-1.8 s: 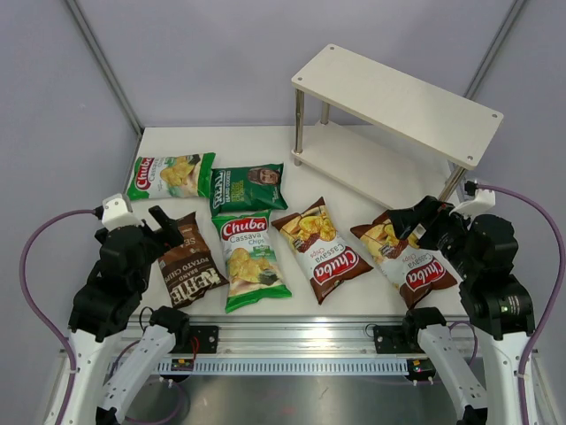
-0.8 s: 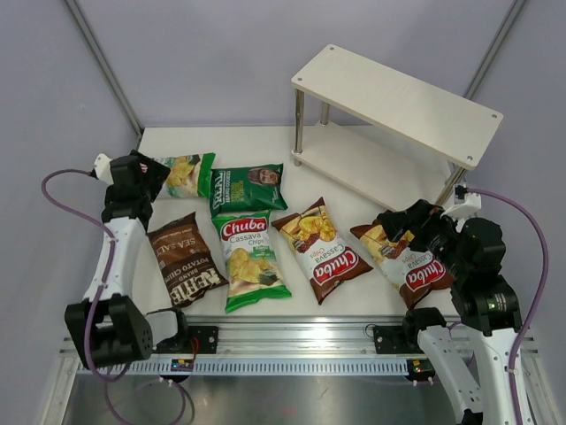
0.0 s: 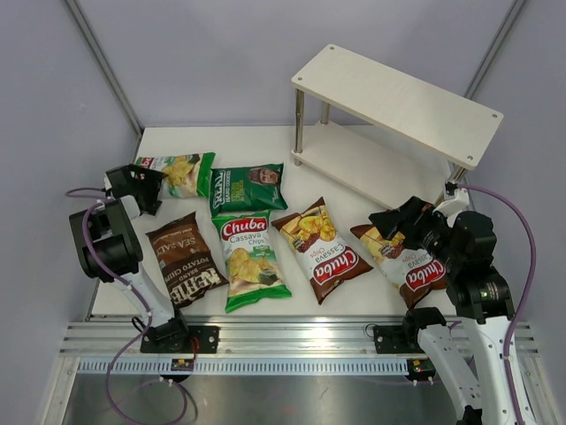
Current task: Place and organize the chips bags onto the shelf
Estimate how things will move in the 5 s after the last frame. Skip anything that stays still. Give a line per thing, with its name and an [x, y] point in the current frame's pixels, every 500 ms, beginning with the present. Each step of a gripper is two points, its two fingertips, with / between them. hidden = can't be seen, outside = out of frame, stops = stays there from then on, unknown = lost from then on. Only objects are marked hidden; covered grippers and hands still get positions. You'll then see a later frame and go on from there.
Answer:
green and white Chuba chips bag: [172, 176] [172, 169] [176, 162] [207, 143] [246, 142] [270, 158] [291, 135] [336, 91] [351, 63] [342, 58] [340, 61]
robot's left gripper: [159, 200]/[164, 175] [163, 179]/[163, 173] [166, 168]/[166, 168] [178, 133]/[178, 132] [228, 142]/[228, 142] [261, 162]/[261, 162] [230, 156]/[249, 153] [175, 180]/[205, 174] [164, 198]/[198, 193] [165, 205]/[199, 200] [165, 206]/[199, 200]
robot's right gripper: [372, 215]/[394, 222] [370, 214]/[393, 221] [367, 210]/[388, 217] [328, 196]/[340, 206] [293, 182]/[301, 186] [295, 181]/[301, 181] [304, 173]/[307, 173] [348, 95]/[350, 100] [352, 76]/[354, 84] [333, 73]/[334, 82] [334, 70]/[342, 97]

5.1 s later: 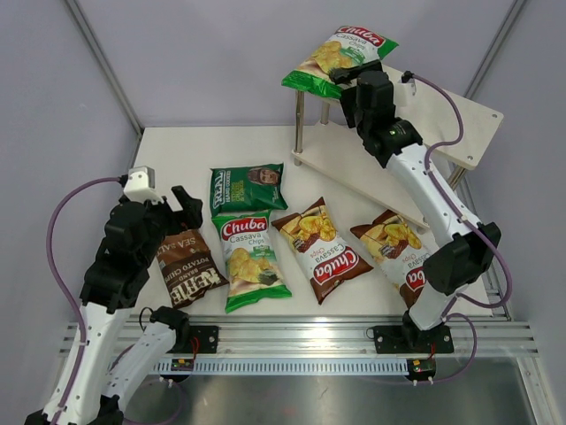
green and white Chuba chips bag: [251, 260] [251, 260] [251, 260] [255, 257] [249, 250] [246, 224] [258, 209] [272, 206] [311, 158] [408, 76] [426, 78]
robot's left gripper: [166, 206]/[200, 200] [198, 227]/[227, 219] [220, 256]/[244, 246] [237, 258]/[252, 251] [241, 247]/[247, 244] [237, 224]/[241, 220] [249, 211]/[250, 207] [257, 209]/[259, 205] [200, 201]/[220, 194] [175, 212]/[207, 209] [173, 217]/[206, 217]
robot's right gripper: [337, 72]/[347, 102] [355, 88]/[374, 114] [335, 181]/[350, 172] [333, 213]/[336, 195] [325, 212]/[334, 206] [300, 239]/[311, 240] [286, 240]/[293, 237] [289, 236]/[292, 234] [311, 209]/[316, 206] [396, 89]/[404, 94] [421, 97]/[422, 108]

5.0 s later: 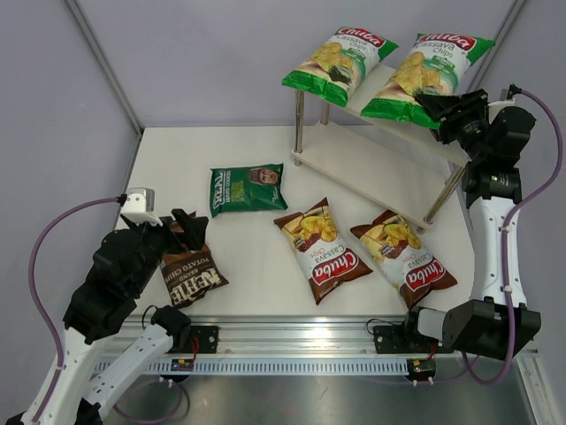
green and white Chuba chips bag: [426, 78] [424, 85] [417, 82] [415, 81] [415, 84] [410, 79] stops
robot's left gripper: [172, 217]/[206, 217] [175, 218]/[208, 218] [178, 219]/[211, 219] [178, 219]/[212, 220] [180, 220]/[213, 221] [180, 220]/[213, 220] [197, 213]/[229, 209] [206, 198]/[229, 185] [210, 198]/[228, 185] [221, 197]/[234, 185] [234, 188]/[235, 187]
robot's right gripper: [421, 97]/[422, 107] [418, 101]/[418, 112] [408, 100]/[408, 111] [408, 97]/[412, 116] [421, 108]/[426, 119] [412, 103]/[417, 113] [432, 99]/[450, 124] [396, 152]/[408, 159] [367, 181]/[371, 174] [367, 189]/[369, 176] [365, 184]/[370, 178]

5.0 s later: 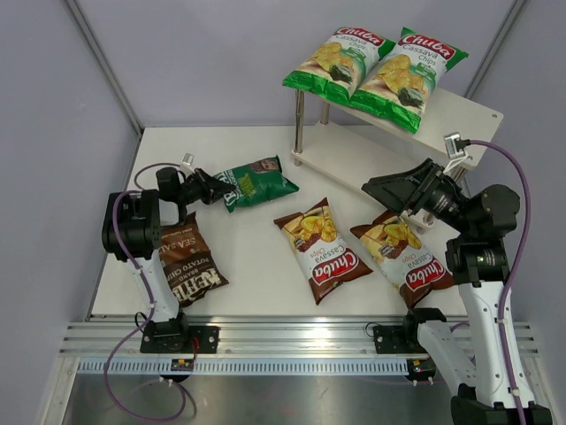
dark green Real chips bag: [253, 183] [271, 182] [301, 200] [317, 213] [329, 212] [348, 199] [374, 144] [421, 82] [520, 103] [500, 114] [487, 112]
robot's left gripper: [234, 186]/[235, 185] [246, 175]/[246, 174] [279, 196]/[279, 196] [292, 212]/[292, 212] [302, 215]/[302, 215] [300, 199]/[295, 215] [235, 178]/[257, 180] [207, 202]/[237, 207] [205, 224]/[235, 233] stops
robot's right gripper: [364, 184]/[370, 179] [357, 185]/[366, 193] [357, 196]/[370, 209] [350, 213]/[357, 224] [353, 216]/[352, 220] [363, 208]/[365, 209] [383, 174]/[385, 175] [441, 83]/[443, 85] [533, 98]/[533, 102] [504, 117]/[504, 120] [472, 105]/[473, 118]

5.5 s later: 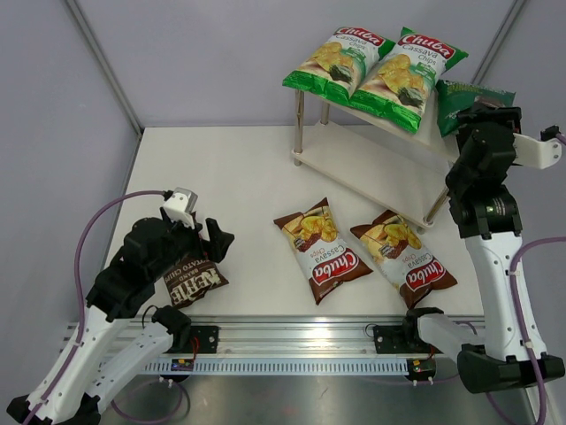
dark green Real chips bag: [474, 109] [476, 112] [475, 116] [463, 110] stops
robot's left gripper: [203, 226]/[233, 235] [203, 226]/[233, 235] [203, 226]/[233, 235] [203, 226]/[233, 235] [203, 226]/[233, 234] [204, 226]/[234, 232] [227, 234]/[252, 228] [260, 249]/[280, 239] [290, 241]/[305, 230] [300, 238]/[304, 235] [298, 234]/[298, 234]
robot's right gripper: [480, 104]/[484, 132] [476, 114]/[479, 125] [472, 126]/[471, 134] [447, 120]/[445, 130] [461, 117]/[453, 151] [457, 134]/[465, 165] [379, 217]/[396, 225] [367, 243]/[384, 251] [369, 241]/[388, 249] [368, 242]/[388, 249] [363, 246]/[381, 256]

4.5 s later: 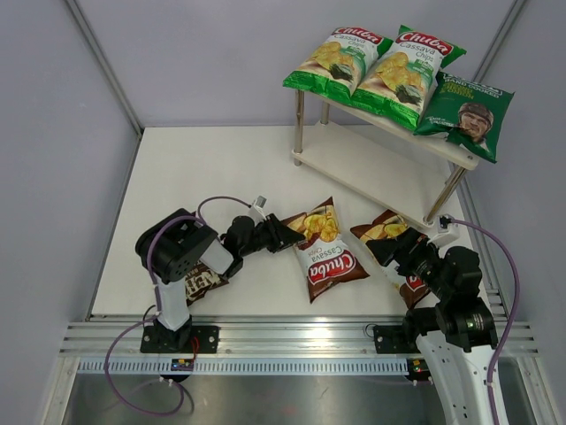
brown and white Chuba chips bag: [323, 249] [315, 247] [312, 230] [311, 225] [321, 226] [336, 227] [339, 194] [344, 159] [340, 150] [336, 141] [335, 140]
robot's left gripper: [301, 237]/[304, 235] [297, 233]/[297, 233] [289, 218]/[289, 218] [289, 215]/[289, 215] [299, 214]/[299, 214] [273, 210]/[286, 203] [226, 209]/[250, 206] [196, 222]/[225, 227] [185, 233]/[215, 243] stops
robot's right gripper: [368, 242]/[388, 249] [362, 247]/[380, 256] [348, 254]/[357, 261] [346, 253]/[350, 253] [342, 254]/[344, 253] [345, 248]/[346, 248] [345, 212]/[347, 213] [347, 172]/[348, 174] [335, 163]/[336, 165] [328, 148]/[330, 152] [328, 150]/[333, 165]

